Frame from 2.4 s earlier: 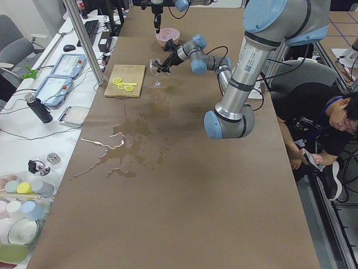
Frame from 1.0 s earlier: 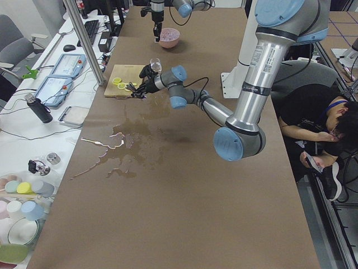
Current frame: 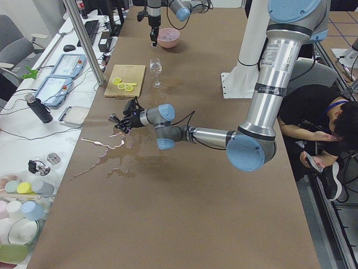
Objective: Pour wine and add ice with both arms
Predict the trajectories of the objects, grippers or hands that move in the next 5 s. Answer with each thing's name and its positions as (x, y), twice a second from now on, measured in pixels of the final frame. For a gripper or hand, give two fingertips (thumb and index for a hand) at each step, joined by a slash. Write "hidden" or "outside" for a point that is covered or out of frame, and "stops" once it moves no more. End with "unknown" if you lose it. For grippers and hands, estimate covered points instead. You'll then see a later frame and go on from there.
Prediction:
steel jigger: (116, 120) (117, 131) (118, 142) (118, 148) (118, 150) (118, 152) (118, 153) (119, 153) (121, 154) (123, 156) (125, 158)
clear ice cube: (153, 45) (152, 51) (150, 57) (149, 59) (150, 58) (150, 57) (152, 59) (156, 62) (156, 69) stops
hand on the left: (332, 135)/(338, 140) (331, 134)/(340, 140) (329, 132)/(342, 140) (326, 136)/(338, 145) (321, 143)/(328, 155) (317, 151)/(319, 164) (315, 153)/(317, 167) (314, 153)/(317, 168) stops
hand on the right: (309, 159)/(302, 154) (310, 159)/(304, 154) (312, 159)/(306, 154) (314, 159)/(308, 156) (316, 159)/(310, 161) (319, 160)/(313, 166) stops
robot's left gripper: (116, 127)/(117, 125) (115, 144)/(117, 141) (116, 152)/(118, 148) (116, 155)/(118, 152) (114, 156)/(116, 152) (114, 158)/(115, 155) (115, 158)/(116, 154) (117, 159)/(118, 155) (119, 159)/(120, 156) (121, 160)/(122, 157) (124, 163)/(125, 160)
robot's right gripper: (154, 48)/(155, 47) (153, 53)/(154, 51) (151, 60)/(152, 58) (149, 63)/(150, 61) (149, 61)/(150, 59) (150, 59)/(151, 58) (152, 61)/(153, 59) (156, 63)/(157, 62) (154, 61)/(157, 55) (148, 50)/(152, 45) (152, 42)/(156, 37)

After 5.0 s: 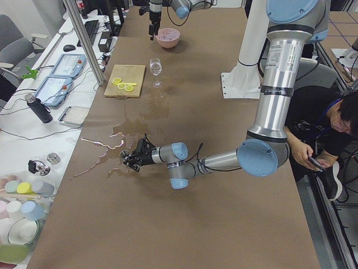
steel jigger: (125, 158) (127, 162) (128, 163) (129, 163) (129, 165) (129, 165) stops
hand on the left: (312, 154)/(316, 168) (311, 154)/(316, 168) (311, 154)/(316, 168) (311, 155)/(316, 168) (313, 156)/(315, 168) (313, 157)/(314, 169) (311, 157)/(312, 169) (310, 157)/(310, 169) (309, 157)/(308, 168) outside outside
robot's left gripper: (124, 163)/(125, 160) (127, 167)/(128, 163) (128, 167)/(129, 163) (128, 168)/(129, 164) (129, 170)/(130, 166) (129, 170)/(130, 167) (129, 173)/(131, 164) (129, 173)/(132, 163) (133, 174)/(136, 163) (135, 175)/(139, 162) (140, 176)/(143, 161)
robot's right gripper: (152, 42)/(156, 37) (153, 36)/(157, 31) (155, 26)/(157, 21) (157, 17)/(159, 11) (163, 11)/(163, 5) (167, 5)/(167, 1) (173, 0)/outside outside outside outside outside

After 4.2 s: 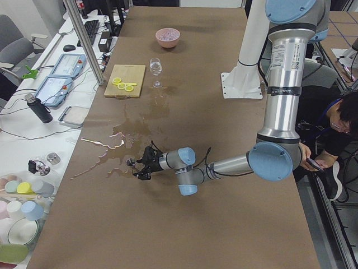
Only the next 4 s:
hand on the left: (309, 156)/(307, 168) outside outside outside outside outside outside (318, 137)/(321, 149) outside
hand on the right: (315, 161)/(308, 168) (317, 160)/(312, 167) (319, 160)/(316, 167) (321, 160)/(319, 166) outside outside outside (313, 163)/(311, 173) outside
robot's left gripper: (134, 175)/(137, 163) (137, 175)/(140, 162) (140, 175)/(143, 160) (140, 173)/(142, 157) (137, 169)/(138, 153) (133, 164)/(134, 148) (129, 165)/(131, 149) (130, 166)/(133, 150) (132, 182)/(134, 164)
robot's right gripper: outside outside outside outside (167, 1)/outside stops

